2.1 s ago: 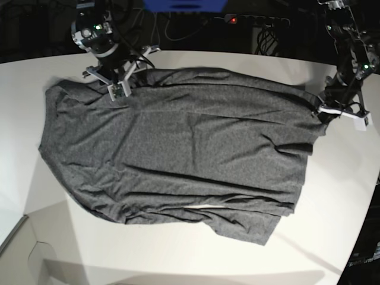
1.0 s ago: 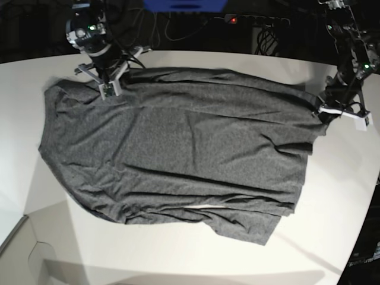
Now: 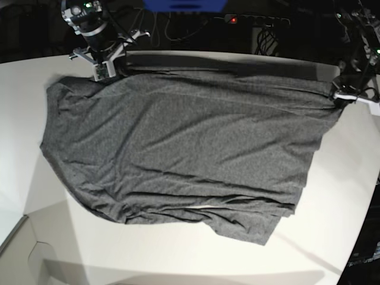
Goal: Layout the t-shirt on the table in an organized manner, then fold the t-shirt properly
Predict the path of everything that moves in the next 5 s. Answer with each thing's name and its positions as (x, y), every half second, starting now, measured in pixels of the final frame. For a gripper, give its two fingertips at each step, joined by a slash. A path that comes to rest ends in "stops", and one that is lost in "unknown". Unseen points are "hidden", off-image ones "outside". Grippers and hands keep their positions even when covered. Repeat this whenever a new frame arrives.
robot's left gripper: (338, 105)/(338, 106) (339, 102)/(338, 102) (338, 95)/(337, 96) (353, 92)/(352, 92) (347, 131)/(346, 131) (340, 147)/(339, 148) (336, 152)/(336, 153) (324, 156)/(324, 157) (328, 153)/(322, 160) (333, 139)/(320, 153) (332, 130)/(318, 146)
robot's right gripper: (124, 70)/(124, 70) (128, 64)/(127, 65) (126, 58)/(125, 58) (125, 65)/(124, 65) (125, 101)/(124, 101) (125, 106)/(124, 106) (127, 110)/(126, 110) (128, 111)/(128, 111) (113, 106)/(100, 108) (108, 91)/(95, 93) (102, 89)/(81, 90)

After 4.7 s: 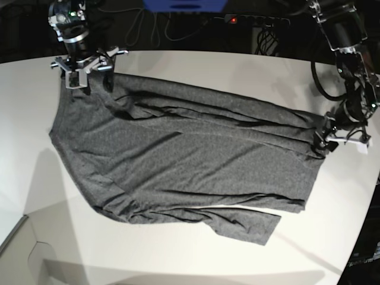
grey long-sleeved t-shirt: (180, 152) (180, 152) (179, 152) (179, 152) (180, 149) (186, 144) (186, 143) (185, 142) (188, 137) (191, 132) (192, 129)
robot's left gripper: (333, 131)/(318, 146) (332, 133)/(318, 149) (330, 138)/(319, 150) (323, 140)/(322, 141) (323, 127)/(322, 127) (334, 117)/(333, 118) (335, 117)/(334, 118) (336, 116)/(335, 117) (349, 106)/(348, 106) (351, 102)/(350, 102) (347, 101)/(346, 101)
robot's right gripper: (110, 88)/(91, 91) (93, 88)/(72, 89) (75, 80)/(55, 79) (112, 85)/(92, 84) (103, 74)/(83, 74) (91, 75)/(71, 75) (81, 82)/(65, 81) (71, 77)/(69, 77) (61, 72)/(60, 72) (67, 70)/(66, 71) (73, 73)/(59, 73)

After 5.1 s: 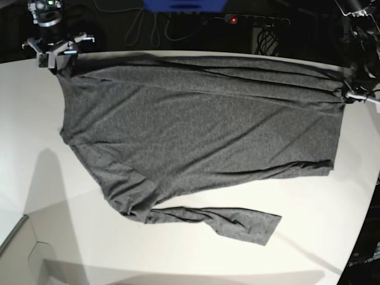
robot's right gripper: (72, 70)/(56, 71) (76, 71)/(54, 72) (116, 62)/(93, 73) (121, 67)/(99, 78) (121, 69)/(100, 80) (110, 78)/(108, 79) (108, 97)/(106, 98) (112, 97)/(101, 102) (89, 93)/(70, 99) (95, 72)/(74, 78) (78, 78)/(76, 79)

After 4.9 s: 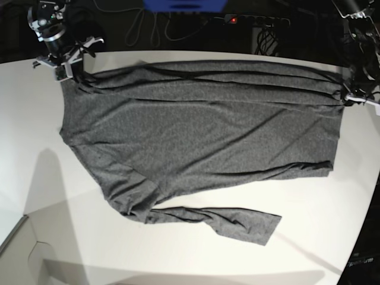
robot's left gripper: (346, 103)/(345, 104) (345, 103)/(344, 104) (346, 104)/(345, 105) (346, 104)/(345, 105) (360, 105)/(346, 116) (369, 147)/(356, 160) (327, 168)/(310, 177) (329, 168)/(312, 178) (327, 170)/(311, 180) (322, 172)/(315, 177) (322, 182)/(322, 183)
robot's right gripper: (82, 78)/(80, 79) (71, 80)/(70, 80) (73, 89)/(64, 92) (75, 93)/(58, 98) (75, 94)/(59, 99) (82, 136)/(63, 141) (97, 145)/(77, 152) (93, 145)/(74, 152) (93, 143)/(74, 150) (92, 143)/(72, 150) (92, 156)/(73, 162)

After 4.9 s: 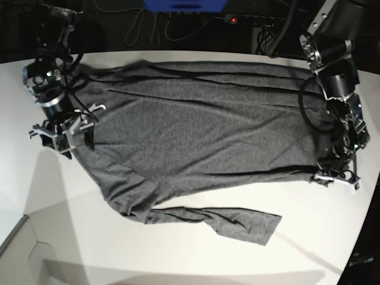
grey long-sleeved t-shirt: (191, 132) (192, 132) (192, 132) (192, 132) (192, 133) (191, 131) (192, 124) (192, 118) (191, 116) (189, 114) (189, 113)
robot's left gripper: (322, 181)/(321, 182) (325, 190)/(325, 190) (325, 189)/(324, 189) (324, 189)/(324, 189) (324, 189)/(324, 189) (322, 189)/(322, 189) (337, 170)/(337, 170) (347, 149)/(347, 149) (343, 124)/(342, 124) (337, 120)/(337, 120) (336, 121)/(336, 121)
robot's right gripper: (92, 148)/(72, 155) (98, 186)/(77, 190) (101, 187)/(83, 189) (105, 184)/(87, 185) (102, 184)/(102, 184) (85, 183)/(84, 183) (82, 158)/(81, 158) (83, 133)/(82, 133) (84, 122)/(83, 122) (78, 117)/(77, 117) (77, 110)/(76, 110)

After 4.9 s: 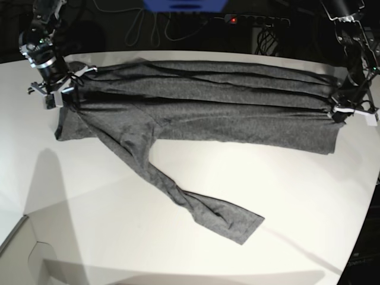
robot's left gripper: (336, 121)/(336, 121) (331, 119)/(325, 123) (333, 117)/(321, 125) (340, 116)/(324, 128) (351, 129)/(335, 141) (351, 128)/(335, 140) (346, 123)/(329, 135) stops
robot's right gripper: (77, 109)/(76, 109) (81, 105)/(71, 107) (59, 126)/(46, 128) (68, 149)/(47, 151) (111, 173)/(89, 180) (144, 194)/(124, 200) (180, 201)/(161, 206) (177, 202)/(157, 208) (173, 190)/(160, 194) (167, 193)/(166, 193) (189, 190)/(188, 191)

